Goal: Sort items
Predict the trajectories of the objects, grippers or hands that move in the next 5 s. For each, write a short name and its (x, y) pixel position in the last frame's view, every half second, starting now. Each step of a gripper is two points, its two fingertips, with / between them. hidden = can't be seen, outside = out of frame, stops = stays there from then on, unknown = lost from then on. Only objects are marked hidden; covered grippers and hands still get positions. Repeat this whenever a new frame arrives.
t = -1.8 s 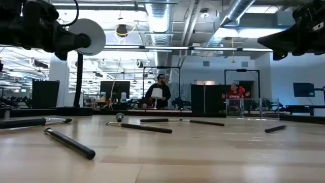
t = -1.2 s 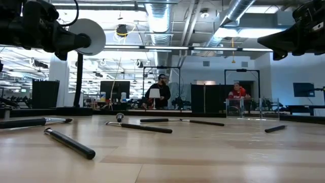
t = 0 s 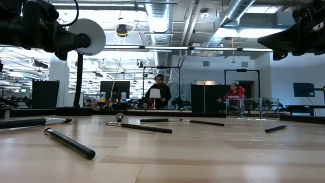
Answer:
thin black makeup brush: (159, 120) (159, 120) (159, 120) (159, 120) (159, 120) (159, 120) (159, 120) (159, 120) (159, 120) (158, 108) (158, 89)
robot's left gripper: (90, 43)/(90, 43) (90, 41)/(90, 40) (90, 29)/(90, 29) (107, 52)/(107, 50) (140, 57)/(143, 53) (156, 75)/(161, 73) (162, 99)/(166, 99) (160, 114)/(163, 114) (157, 121)/(161, 122) (154, 125)/(154, 125) (158, 99)/(158, 99)
robot's right gripper: (258, 41)/(258, 41) (258, 41)/(258, 41) (260, 29)/(260, 29) (254, 32)/(254, 32) (244, 50)/(244, 50) (229, 60)/(229, 60) (223, 65)/(223, 65) (223, 64)/(223, 64) (224, 66)/(224, 66) stops

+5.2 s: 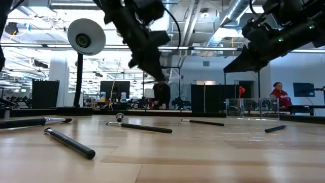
thin black makeup brush: (157, 81) (160, 49) (160, 36) (160, 32) (160, 32) (160, 31) (181, 48) (209, 68) (228, 77) (236, 80) (240, 82)
robot's left gripper: (161, 79)/(162, 79) (167, 41)/(167, 40) (160, 35)/(160, 35) (161, 32)/(161, 31) (161, 31)/(161, 30) (161, 31)/(161, 30) (160, 38)/(161, 32) (160, 39)/(160, 33) (160, 42)/(160, 36) stops
robot's right gripper: (222, 70)/(222, 70) (200, 40)/(200, 43) (177, 21)/(175, 29) (169, 8)/(168, 17) (166, 8)/(165, 15) (165, 13)/(165, 13) (178, 38)/(178, 38) (209, 60)/(209, 60) (228, 68)/(228, 68) (236, 70)/(236, 70) (239, 73)/(239, 73)

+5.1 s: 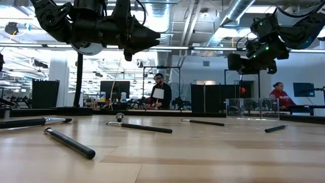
thin black makeup brush: (241, 83) (238, 83) (237, 89) (236, 96) (234, 100) (232, 102) stops
robot's left gripper: (160, 42)/(160, 36) (160, 42)/(160, 36) (160, 41)/(160, 35) (160, 41)/(160, 35) (160, 41)/(160, 35) (160, 41)/(160, 35) (160, 42)/(160, 37) (159, 45)/(160, 40) (159, 43)/(160, 37) (156, 44)/(156, 39) (124, 27)/(124, 27)
robot's right gripper: (239, 73)/(240, 73) (236, 75)/(236, 75) (235, 82)/(236, 82) (234, 89)/(235, 89) (229, 92)/(230, 92) (225, 93)/(228, 93) (224, 74)/(229, 75) (212, 73)/(214, 75) (220, 61)/(223, 64) (208, 83)/(212, 84) (196, 80)/(200, 81)

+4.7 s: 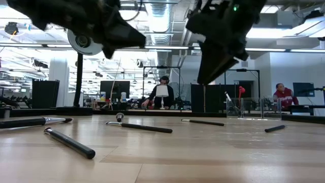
thin black makeup brush: (203, 123) (203, 123) (203, 123) (204, 122) (205, 122) (206, 120) (207, 107) (208, 83) (217, 77) (229, 78) (230, 82)
robot's left gripper: (145, 42)/(145, 39) (120, 21)/(120, 21) (117, 19)/(117, 19) (116, 18)/(116, 18) (116, 18)/(116, 18) (116, 18)/(116, 18) (115, 16)/(115, 16) (113, 14)/(113, 14) (112, 13)/(112, 13) (119, 20)/(119, 20) (120, 21)/(120, 21)
robot's right gripper: (201, 83)/(204, 84) (193, 86)/(198, 87) (192, 109)/(197, 109) (191, 118)/(195, 117) (192, 127)/(194, 126) (197, 127)/(197, 127) (192, 91)/(192, 91) (195, 77)/(195, 78) (213, 67)/(213, 67) (228, 68)/(228, 68) (227, 75)/(227, 75)

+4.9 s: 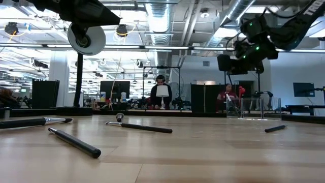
thin black makeup brush: (230, 80) (230, 90) (230, 97) (232, 102) stops
robot's left gripper: (120, 21)/(120, 21) (120, 21)/(120, 21) (119, 20)/(119, 20) (119, 20)/(119, 20) (119, 20)/(119, 19) (124, 25)/(124, 25) (125, 30)/(125, 30) (124, 43)/(124, 43) (131, 53)/(131, 53) (129, 59)/(131, 57) (126, 62)/(130, 59)
robot's right gripper: (227, 74)/(227, 74) (227, 83)/(227, 83) (227, 90)/(228, 90) (225, 93)/(227, 93) (227, 77)/(230, 77) (232, 77)/(234, 79) (222, 66)/(224, 68) (208, 66)/(210, 67) (189, 73)/(191, 74) (186, 61)/(187, 61) (189, 69)/(190, 69)

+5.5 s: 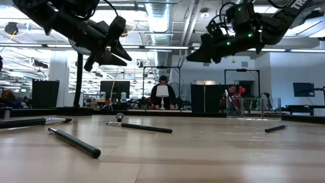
thick black powder brush: (120, 117) (120, 117) (120, 117) (120, 117) (118, 117) (111, 117) (117, 113) (145, 102) (175, 102) (181, 118) (181, 118)
robot's left gripper: (128, 64)/(132, 60) (115, 73)/(120, 70) (113, 95)/(120, 95) (110, 106)/(122, 105) (111, 117)/(122, 117) (111, 118)/(115, 119) (117, 118)/(119, 118) (157, 85)/(157, 85) (157, 50)/(157, 50) (153, 55)/(153, 55) (149, 47)/(149, 46)
robot's right gripper: (186, 58)/(188, 59) (187, 65)/(187, 65) (195, 77)/(195, 77) (196, 78)/(197, 78) (194, 77)/(195, 77) (195, 78)/(196, 79) (194, 77)/(195, 78) (192, 73)/(192, 74) (196, 57)/(196, 60) (193, 77)/(194, 79) (187, 93)/(189, 93)

